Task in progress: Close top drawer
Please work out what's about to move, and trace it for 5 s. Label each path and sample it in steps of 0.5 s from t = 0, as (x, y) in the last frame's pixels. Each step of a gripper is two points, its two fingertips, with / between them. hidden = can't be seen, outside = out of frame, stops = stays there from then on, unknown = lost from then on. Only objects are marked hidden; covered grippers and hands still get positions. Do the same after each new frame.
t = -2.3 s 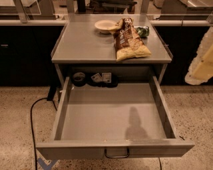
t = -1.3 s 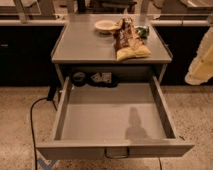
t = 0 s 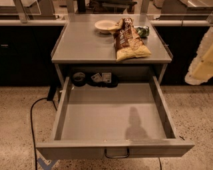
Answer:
robot gripper: (200, 0)/(189, 82) (200, 0)/(189, 82) (200, 0)/(189, 82) (200, 0)/(189, 82) (200, 0)/(189, 82) (192, 11)/(186, 95) (186, 26)/(184, 109) (181, 33)/(180, 115) (177, 40)/(176, 121) (171, 51)/(171, 130) (164, 69)/(163, 146)

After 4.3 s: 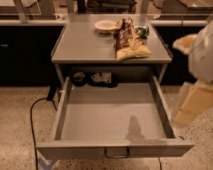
robot gripper: (174, 45)/(173, 125) (166, 63)/(166, 141) (159, 81)/(158, 157) (152, 99)/(152, 168) (145, 116)/(147, 169) (138, 129)/(142, 169) (134, 131)/(138, 169) (130, 136)/(134, 169) (131, 141)/(135, 169) (131, 146)/(135, 169) (128, 151)/(132, 169)

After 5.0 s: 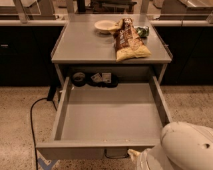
grey drawer with metal handle: (114, 112) (114, 112) (114, 108) (113, 103) (113, 103) (113, 97) (113, 92) (113, 92) (113, 90) (112, 88) (112, 86)
robot gripper: (128, 151)/(132, 169) (129, 150)/(133, 169) (129, 141)/(133, 169) (129, 133)/(132, 169) (128, 131)/(131, 169) (124, 120)/(129, 162) (122, 113)/(127, 157) (121, 115)/(127, 160) (122, 112)/(128, 155) (124, 107)/(129, 148) (126, 102)/(131, 140)

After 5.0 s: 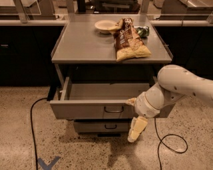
grey drawer with metal handle: (112, 86) (112, 86) (112, 86) (112, 85) (112, 84) (112, 82) (112, 81) (112, 81) (112, 79) (112, 77) (112, 74)
robot gripper: (126, 102)/(131, 140) (126, 103)/(130, 142) (126, 104)/(129, 144) (128, 104)/(130, 144) (133, 101)/(134, 139) (138, 98)/(138, 135) (135, 98)/(137, 133) (129, 98)/(132, 133) (123, 96)/(128, 130) (125, 91)/(130, 124) (127, 86)/(132, 118)

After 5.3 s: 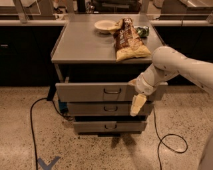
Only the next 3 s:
grey drawer with metal handle: (111, 73) (111, 72) (111, 72) (111, 72) (111, 72) (111, 70) (111, 67)
robot gripper: (128, 83)/(133, 115) (126, 82)/(131, 114) (125, 84)/(131, 115) (124, 83)/(130, 116) (123, 86)/(129, 117) (129, 82)/(133, 112) (134, 78)/(137, 107)

